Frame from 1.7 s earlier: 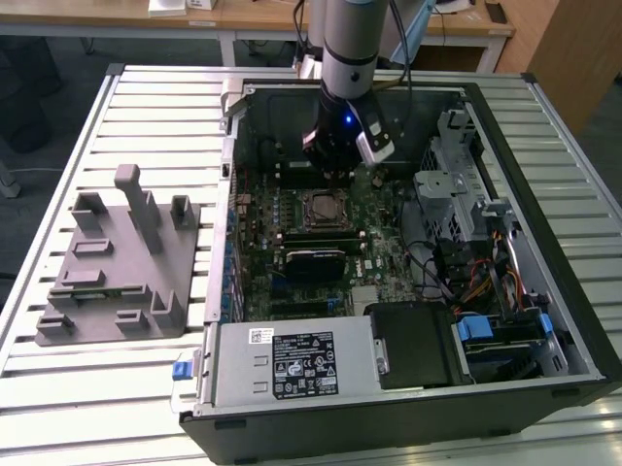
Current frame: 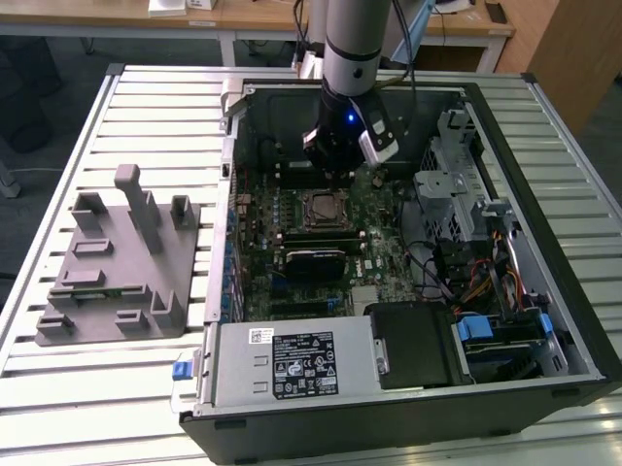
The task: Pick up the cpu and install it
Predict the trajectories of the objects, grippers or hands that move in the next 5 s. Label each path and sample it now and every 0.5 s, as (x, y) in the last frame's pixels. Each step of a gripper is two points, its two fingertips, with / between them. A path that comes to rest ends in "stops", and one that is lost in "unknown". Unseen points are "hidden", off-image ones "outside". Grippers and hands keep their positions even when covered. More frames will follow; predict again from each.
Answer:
black robot gripper: (332, 189)/(336, 189) (333, 191)/(337, 191) (334, 193)/(338, 193) (334, 195)/(338, 195) (335, 200)/(339, 200) (335, 206)/(339, 206) (335, 211)/(339, 211) (335, 217)/(338, 217) (331, 220)/(335, 220) (325, 221)/(328, 221) (324, 223)/(328, 223)

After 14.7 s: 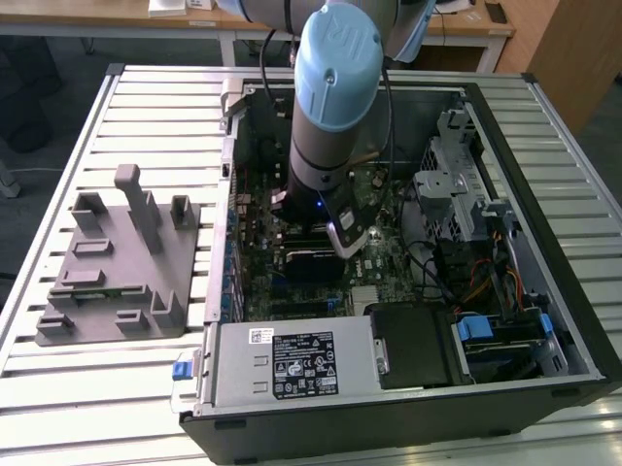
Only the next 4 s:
black robot gripper: (304, 233)/(308, 233) (303, 233)/(307, 233) (303, 232)/(307, 232) (302, 232)/(306, 232) (301, 231)/(305, 231) (301, 230)/(305, 230) (301, 227)/(305, 227) (301, 221)/(305, 221) (300, 214)/(304, 214)

